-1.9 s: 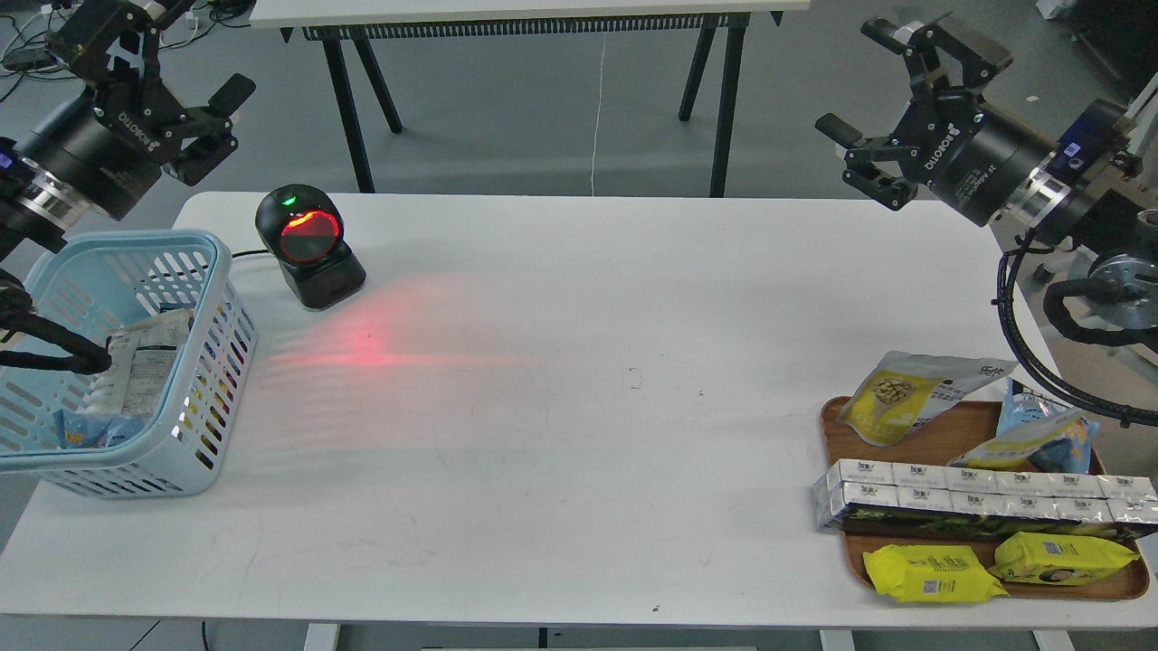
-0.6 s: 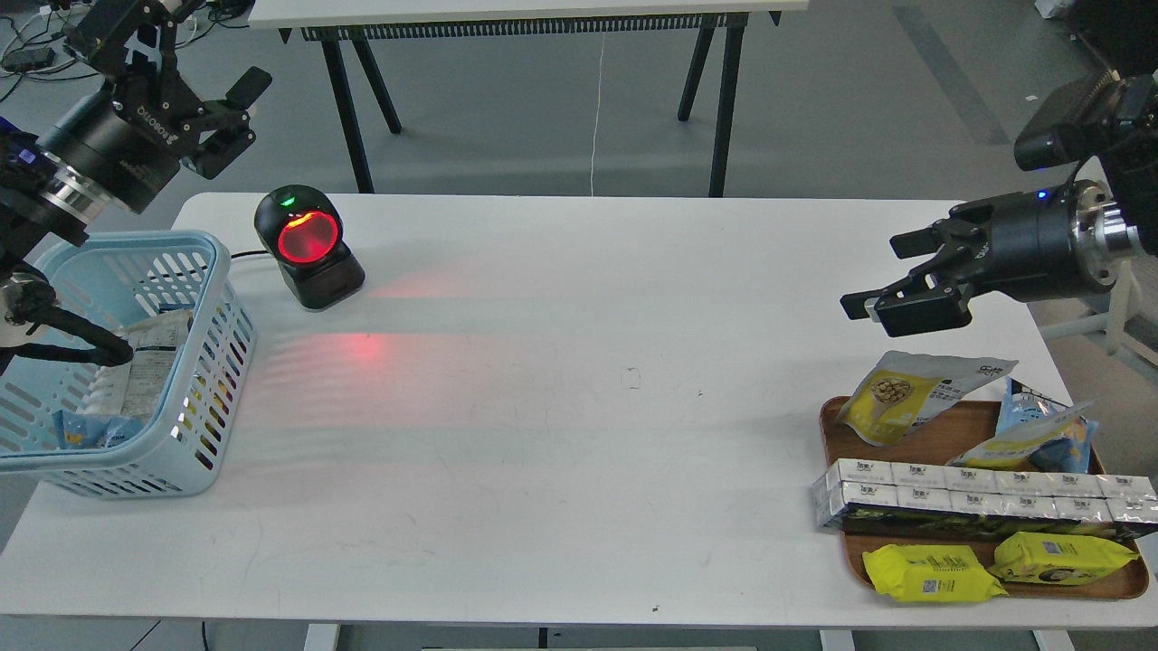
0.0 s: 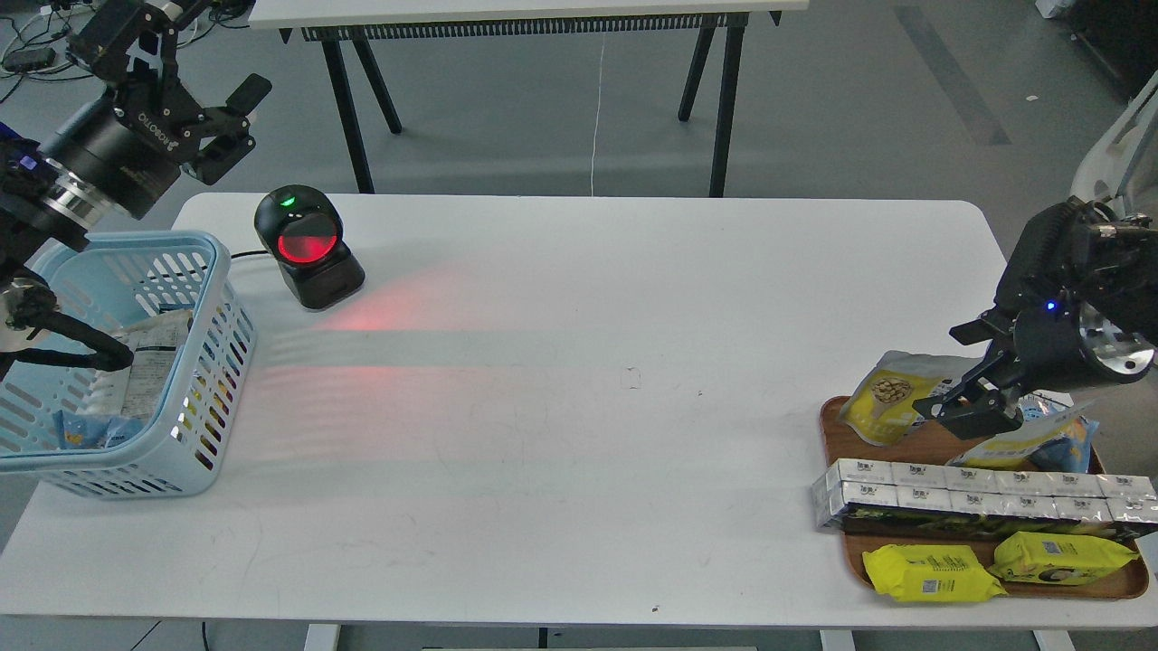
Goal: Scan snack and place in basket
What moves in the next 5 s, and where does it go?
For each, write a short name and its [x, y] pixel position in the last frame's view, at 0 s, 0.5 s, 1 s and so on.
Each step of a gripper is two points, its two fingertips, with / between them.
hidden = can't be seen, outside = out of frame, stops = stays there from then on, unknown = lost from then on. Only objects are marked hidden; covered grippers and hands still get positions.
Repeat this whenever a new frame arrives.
yellow and white snack pouch: [914, 392] [914, 391] [914, 382] [797, 289] [695, 312] [604, 369] [536, 412] stops
robot's left gripper: [219, 12]/[269, 93] [220, 14]/[270, 95] [221, 15]/[270, 96] [219, 13]/[269, 94] [216, 8]/[267, 89] [212, 8]/[263, 89] [212, 8]/[263, 89] outside/[230, 14] outside outside outside
robot's right gripper: [925, 409]/[959, 345] [939, 408]/[950, 387] [952, 387]/[952, 387] [894, 295]/[894, 295] [622, 319]/[622, 319] [570, 390]/[570, 382] [564, 425]/[568, 348] [544, 127]/[594, 100] outside outside outside

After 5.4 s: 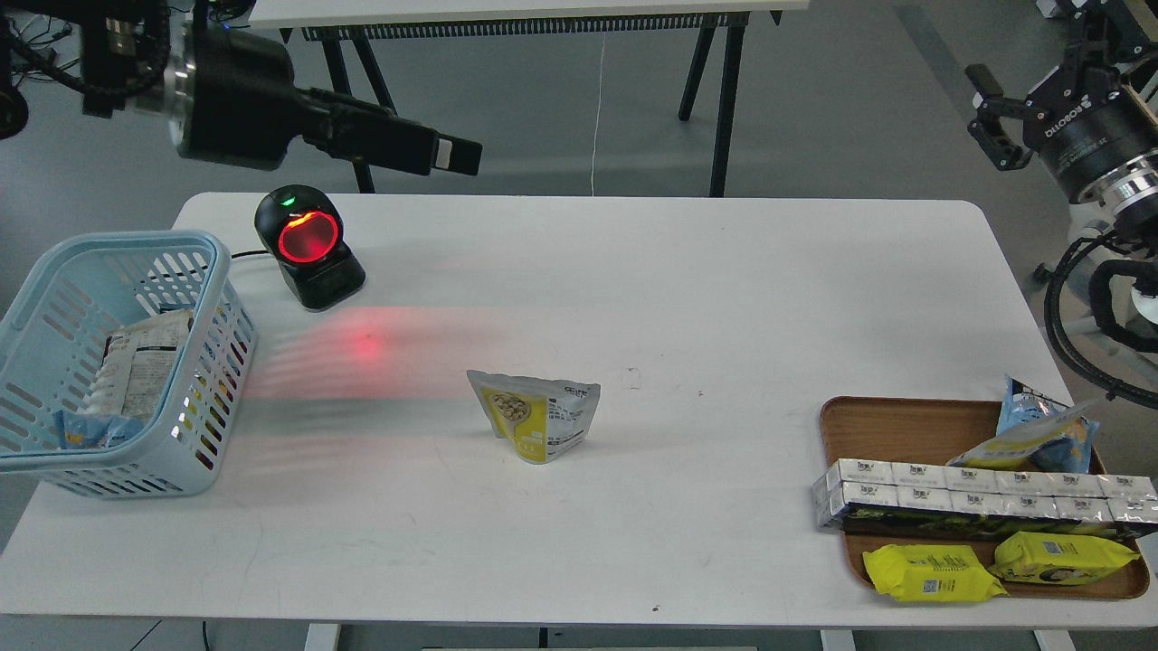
yellow and white snack pouch: [536, 412] [536, 412] [536, 412] [535, 414] [529, 426] [483, 357] [401, 270] [325, 186] [184, 137] [47, 221] [50, 298]
robot's left gripper: [469, 161]/[415, 143] [528, 343]/[493, 279] [549, 420]/[522, 357] [555, 435]/[539, 399] [550, 416]/[550, 416] [518, 360]/[518, 360] [414, 223]/[414, 223] [361, 213]/[361, 213] [162, 53]/[162, 53] [10, 178]/[10, 178] [13, 276]/[13, 276]
robot's right gripper: outside/[977, 66] outside/[991, 68] outside/[995, 77] [1064, 16]/[991, 91] [1064, 16]/[991, 92] [1067, 17]/[994, 93] [1071, 13]/[996, 88] [1071, 9]/[996, 85] [1062, 7]/[986, 83] stops

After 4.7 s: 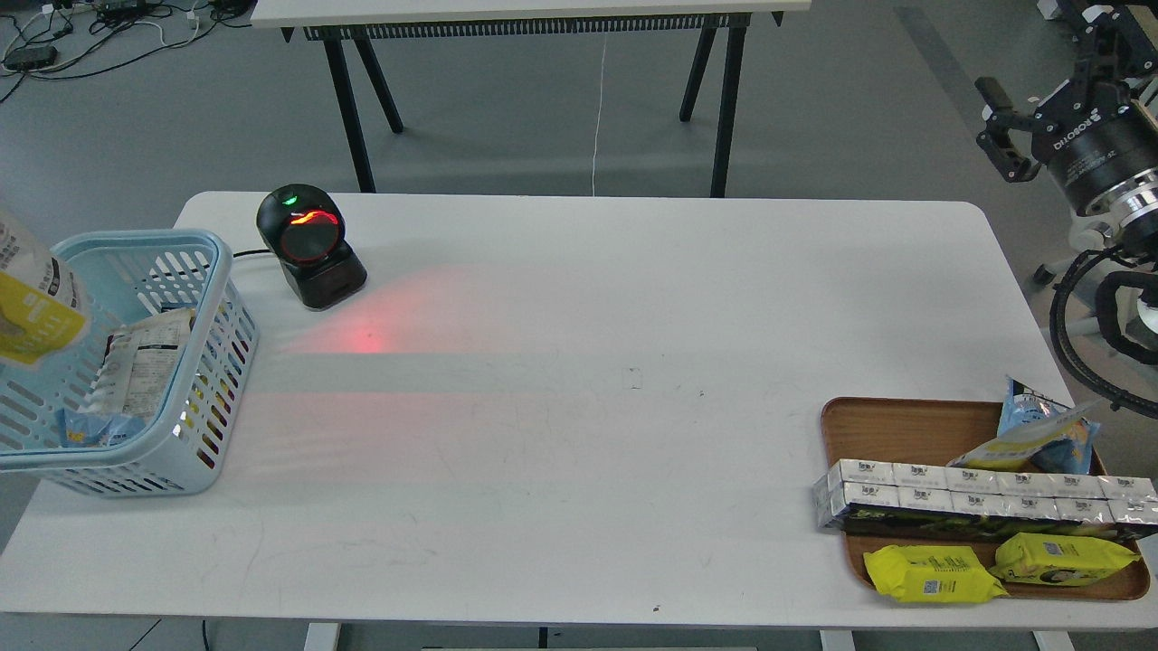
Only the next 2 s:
yellow and white snack pouch: [5, 284] [83, 308] [157, 318] [176, 315] [176, 316]
robot's left gripper: outside [67, 273]/[67, 273] [117, 268]/[51, 249] [149, 55]/[95, 76] outside/[345, 29]
robot's right gripper: [1064, 3]/[987, 79] [1063, 2]/[986, 78] [1062, 1]/[986, 77] outside/[963, 60] outside/[877, 27]

